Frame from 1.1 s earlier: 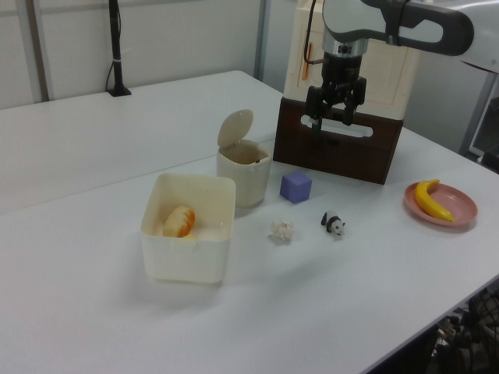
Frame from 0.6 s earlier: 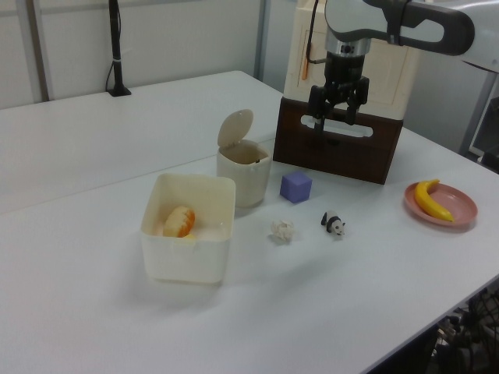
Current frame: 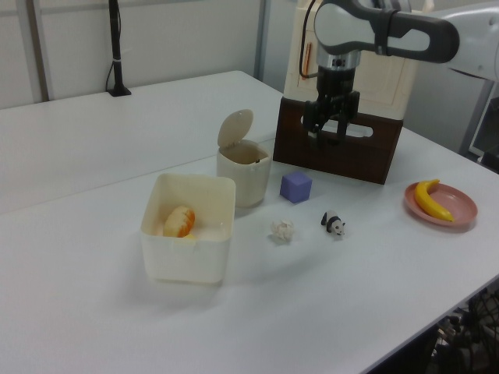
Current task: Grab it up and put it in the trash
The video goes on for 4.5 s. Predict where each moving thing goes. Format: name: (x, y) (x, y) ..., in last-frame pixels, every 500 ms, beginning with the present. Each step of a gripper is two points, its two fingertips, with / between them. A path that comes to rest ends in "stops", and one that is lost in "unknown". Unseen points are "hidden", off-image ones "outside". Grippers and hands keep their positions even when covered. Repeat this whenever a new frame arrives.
crumpled white paper ball: (282, 230) (282, 230) (282, 230) (283, 230) (284, 232) (273, 200) (254, 145) hidden hidden hidden
gripper: (340, 137)/(316, 146) (328, 169)/(307, 179) (314, 200)/(296, 212) (303, 217)/(288, 228) (290, 226)/(281, 232) (278, 203)/(275, 205) (257, 130)/(254, 130) (253, 139)/(240, 141) (288, 130)/(256, 133) (330, 131)/(299, 138)

